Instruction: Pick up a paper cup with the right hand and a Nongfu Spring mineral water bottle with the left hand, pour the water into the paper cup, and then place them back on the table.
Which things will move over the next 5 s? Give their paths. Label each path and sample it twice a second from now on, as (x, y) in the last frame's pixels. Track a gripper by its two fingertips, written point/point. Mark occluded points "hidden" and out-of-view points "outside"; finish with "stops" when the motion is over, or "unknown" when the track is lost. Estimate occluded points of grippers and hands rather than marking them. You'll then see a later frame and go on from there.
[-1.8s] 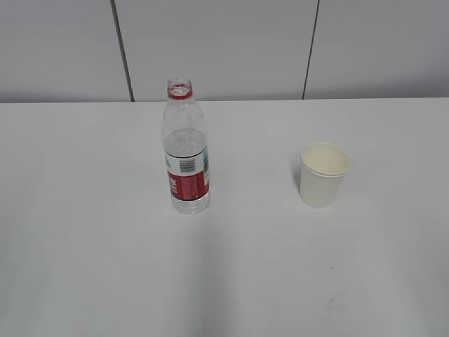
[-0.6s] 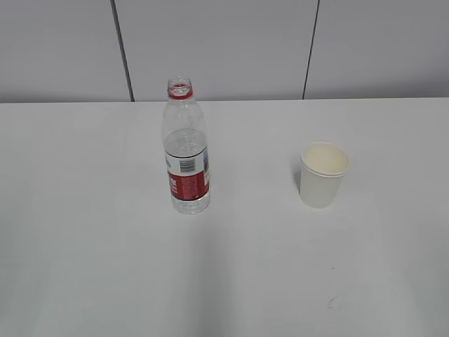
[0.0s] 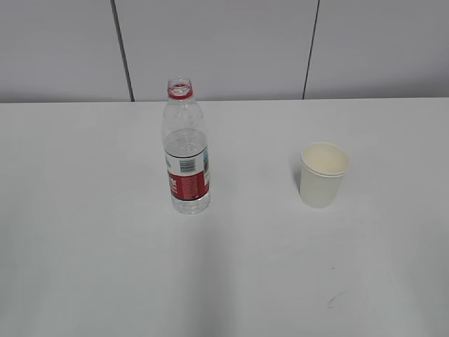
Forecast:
robot's left gripper: outside outside outside outside outside outside/(5, 102) (34, 121)/(69, 130) (87, 152)/(115, 166) (103, 171)/(129, 184) (112, 182)/(137, 196) (114, 188)/(138, 202)
robot's right gripper: outside outside outside outside outside outside (436, 124)/outside (374, 165)/(414, 150) (346, 194)/(379, 178) (326, 200)/(356, 183) (314, 196)/(341, 178)

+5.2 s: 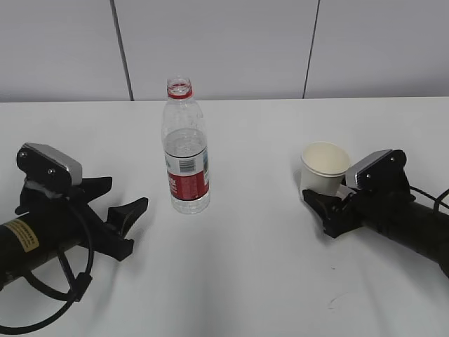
clear water bottle with red label: (186, 147) (186, 147) (186, 146) (186, 145) (186, 144) (186, 141) (186, 127) (193, 108) (202, 95) (211, 90) (210, 93)
white paper cup: (323, 175) (324, 173) (324, 173) (324, 173) (320, 172) (313, 172) (298, 173) (286, 168) (285, 162) (284, 158) (283, 152)
robot's left gripper: (115, 188)/(140, 203) (125, 188)/(148, 204) (133, 196)/(160, 215) (163, 166)/(188, 181) (177, 168)/(201, 182) (182, 170)/(198, 180) (172, 146)/(188, 160) (173, 129)/(188, 146) (173, 109)/(186, 128) (180, 96)/(190, 118) (174, 91)/(181, 115)
robot's right gripper: (308, 195)/(334, 176) (307, 187)/(332, 173) (308, 187)/(330, 173) (308, 186)/(330, 173) (308, 187)/(330, 173) (298, 189)/(319, 172) (286, 189)/(304, 168) (272, 185)/(291, 166) (271, 177)/(290, 160) (271, 175)/(290, 157) (270, 167)/(288, 150)

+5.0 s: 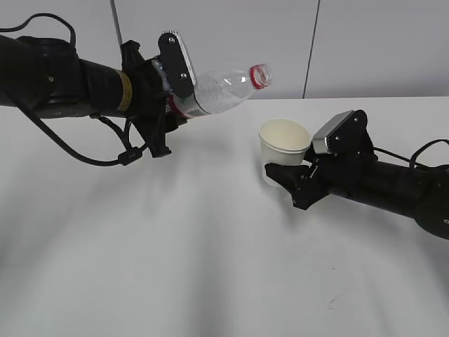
clear water bottle with red label: (210, 93) (212, 94) (211, 99) (210, 101) (208, 104) (206, 105) (204, 106) (204, 106) (206, 103) (213, 93) (213, 65)
white paper cup: (283, 152) (279, 148) (275, 152) (273, 155) (271, 158) (269, 162) (269, 163) (270, 167) (271, 165) (273, 157) (285, 137)
robot's left gripper: (174, 93)/(182, 116) (178, 83)/(181, 108) (176, 81)/(177, 106) (175, 80)/(174, 105) (175, 78)/(173, 103) (174, 77)/(171, 101) (173, 75)/(169, 99) (173, 75)/(168, 99) (173, 75)/(168, 99) (176, 77)/(176, 101) (186, 81)/(198, 100)
robot's right gripper: (270, 168)/(289, 150) (267, 164)/(285, 146) (263, 170)/(279, 149) (262, 171)/(279, 151) (261, 175)/(277, 153) (260, 180)/(274, 158) (259, 181)/(274, 159) (261, 184)/(275, 162) (261, 185)/(275, 163) (262, 178)/(278, 158) (270, 151)/(290, 135)

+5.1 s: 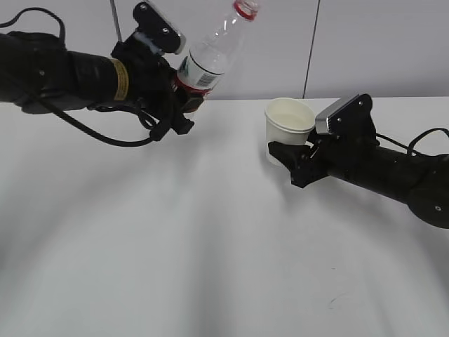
clear water bottle with red label: (213, 57) (189, 89) (200, 111) (205, 123) (206, 128) (207, 131) stops
white paper cup: (288, 131) (303, 123) (300, 138) (298, 146) (297, 149) stops
robot's left gripper: (182, 82)/(196, 98) (176, 115)/(190, 126) (196, 138)/(209, 147) (201, 151)/(213, 160) (199, 164)/(213, 179) (172, 166)/(187, 181) (114, 144)/(134, 156) (24, 128)/(54, 139) outside/(27, 160) outside/(29, 141) outside
robot's right gripper: (274, 146)/(295, 131) (287, 136)/(310, 124) (284, 152)/(306, 140) (284, 161)/(306, 148) (283, 166)/(312, 151) (310, 182)/(343, 171) (352, 155)/(387, 152) (360, 138)/(392, 138) (390, 148)/(427, 146) (396, 117)/(434, 114) (428, 91)/outside

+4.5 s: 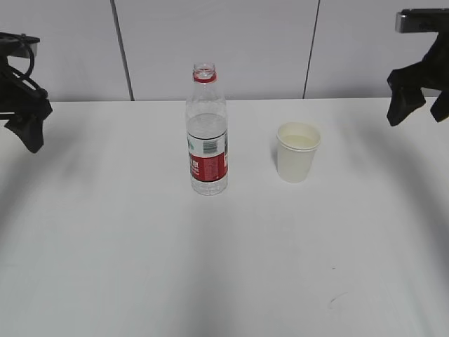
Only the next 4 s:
robot's left gripper: outside/(30, 142) outside outside outside outside outside stops
robot's right gripper: (397, 120)/(435, 116) (426, 90)/outside outside outside outside outside outside stops

